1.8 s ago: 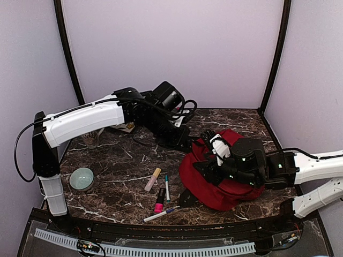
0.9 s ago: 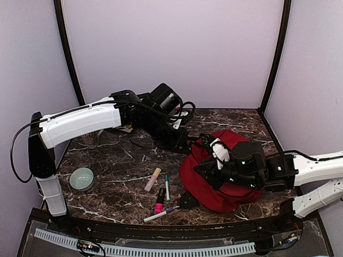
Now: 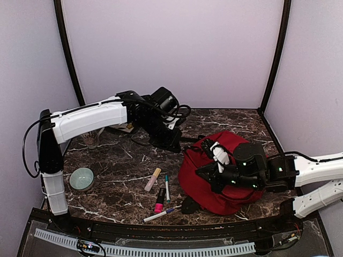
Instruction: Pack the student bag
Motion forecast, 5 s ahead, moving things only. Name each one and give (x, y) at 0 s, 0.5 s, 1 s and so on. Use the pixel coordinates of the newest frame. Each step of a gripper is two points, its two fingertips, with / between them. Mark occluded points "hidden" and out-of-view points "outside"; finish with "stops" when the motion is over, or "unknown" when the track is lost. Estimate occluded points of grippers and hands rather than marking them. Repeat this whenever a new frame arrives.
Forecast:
red backpack: (220, 173) (221, 173) (221, 171) (221, 166) (219, 163) (218, 161) (217, 159) (215, 155) stops
robot's left gripper: (178, 150)/(178, 150) (178, 154)/(179, 154) (175, 140)/(185, 142) (144, 131)/(162, 132) (140, 131)/(158, 128) (190, 139)/(205, 138) (199, 172)/(211, 172) (182, 170)/(192, 171) (188, 149)/(198, 149) (193, 145)/(205, 148) (199, 144)/(209, 147)
robot's right gripper: (196, 172)/(196, 172) (194, 176)/(194, 176) (201, 157)/(201, 157) (191, 131)/(192, 131) (191, 108)/(208, 107) (237, 128)/(252, 130) (247, 157)/(260, 162) (233, 171)/(243, 177) (221, 163)/(230, 168) (225, 155)/(236, 155) (228, 143)/(241, 143)

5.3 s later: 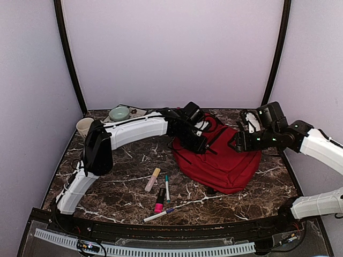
red backpack: (217, 155) (210, 172) (209, 176) (208, 170) (208, 170) (208, 169) (209, 168) stops
robot's left gripper: (203, 152)/(205, 153) (201, 172)/(201, 172) (198, 174)/(198, 175) (199, 162)/(199, 162) (199, 161)/(199, 161) (199, 161)/(199, 161) (201, 158)/(201, 158) (199, 161)/(199, 161) stops
robot's right gripper: (228, 144)/(241, 143) (229, 144)/(240, 142) (219, 163)/(225, 156) (210, 164)/(216, 158) (206, 162)/(210, 158) (206, 162)/(207, 161) (210, 155)/(210, 155) (220, 144)/(220, 144) (224, 142)/(224, 142) (226, 140)/(226, 140) (227, 140)/(227, 140)

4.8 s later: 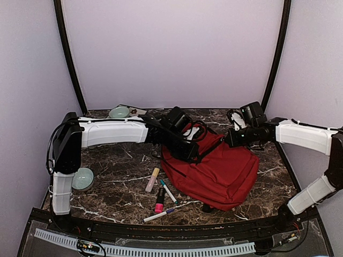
pale pink highlighter with yellow cap: (152, 180) (152, 180) (152, 180) (152, 180) (152, 180) (152, 180) (159, 172) (179, 150) (200, 146) stops
robot's left gripper: (198, 161)/(199, 161) (199, 161)/(199, 161) (189, 157)/(199, 159) (163, 153)/(174, 156) (136, 175)/(150, 179) (142, 186)/(153, 190) (145, 185)/(149, 186) (161, 154)/(165, 156) (187, 157)/(191, 160) stops
robot's right gripper: (226, 140)/(226, 140) (228, 141)/(228, 141) (232, 142)/(240, 142) (235, 134)/(246, 137) (237, 139)/(248, 143) (237, 141)/(248, 144) (238, 142)/(249, 146) (218, 120)/(227, 129) (199, 130)/(204, 137) (199, 139)/(205, 146) (201, 142)/(203, 145)

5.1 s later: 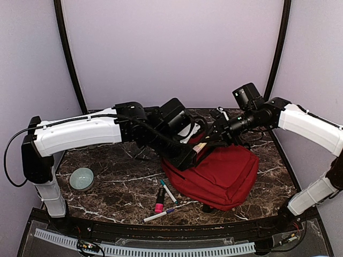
pale pink highlighter with yellow cap: (201, 146) (191, 121) (194, 98) (193, 95) (191, 98) (191, 97) (191, 103) (189, 113) (185, 124) (184, 126) (182, 130)
robot's left gripper: (182, 154)/(194, 164) (159, 115)/(173, 113) (175, 104)/(178, 96) (177, 101)/(179, 95) (178, 99)/(178, 96) (179, 100)/(179, 96) (179, 101)/(179, 98) (174, 117)/(176, 115) (173, 121)/(176, 120) (173, 124)/(175, 123) (171, 127)/(173, 126)
robot's right gripper: (201, 141)/(203, 144) (204, 113)/(204, 116) (208, 94)/(207, 97) (209, 91)/(208, 94) (206, 94)/(204, 98) (205, 94)/(204, 97) (204, 94)/(202, 103) (215, 113)/(224, 120) (217, 146)/(229, 150) (208, 150)/(220, 153) (211, 154)/(220, 155)

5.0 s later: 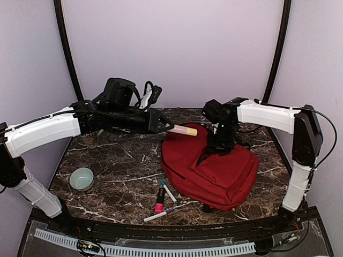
pale pink highlighter with yellow cap: (182, 130) (181, 132) (180, 136) (179, 139) (178, 142) (182, 146) (192, 149) (198, 151) (200, 153) (202, 157) (206, 162)
robot's left gripper: (171, 127)/(173, 126) (169, 129)/(172, 128) (167, 135)/(170, 135) (166, 136)/(168, 136) (165, 139)/(167, 139) (170, 145)/(172, 145) (182, 143)/(184, 143) (191, 147)/(193, 148) (194, 151)/(196, 151) (196, 154)/(198, 154) (199, 159)/(201, 159)
robot's right gripper: (211, 154)/(220, 155) (215, 156)/(224, 156) (211, 156)/(224, 156) (205, 153)/(218, 155) (213, 157)/(220, 156) (217, 151)/(219, 151) (219, 151)/(219, 151) (216, 152)/(216, 152) (215, 152)/(215, 152) (212, 150)/(218, 150) (224, 139)/(234, 139)

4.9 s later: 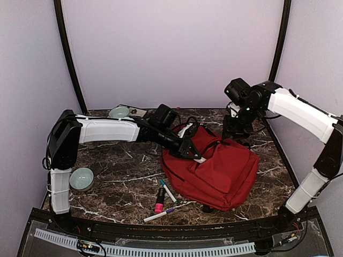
robot's left gripper: (198, 159)/(200, 158) (205, 160)/(207, 160) (208, 160)/(214, 160) (201, 152)/(214, 154) (198, 156)/(213, 162) (173, 142)/(191, 150) (134, 146)/(157, 154) (125, 175)/(145, 179) (131, 193)/(149, 197) (140, 198)/(156, 201) (153, 197)/(166, 200)
robot's right gripper: (223, 138)/(233, 139) (228, 140)/(238, 142) (229, 142)/(239, 143) (229, 142)/(239, 143) (228, 141)/(238, 143) (228, 141)/(238, 142) (242, 117)/(263, 127) (249, 119)/(268, 131) (246, 119)/(265, 130) stops

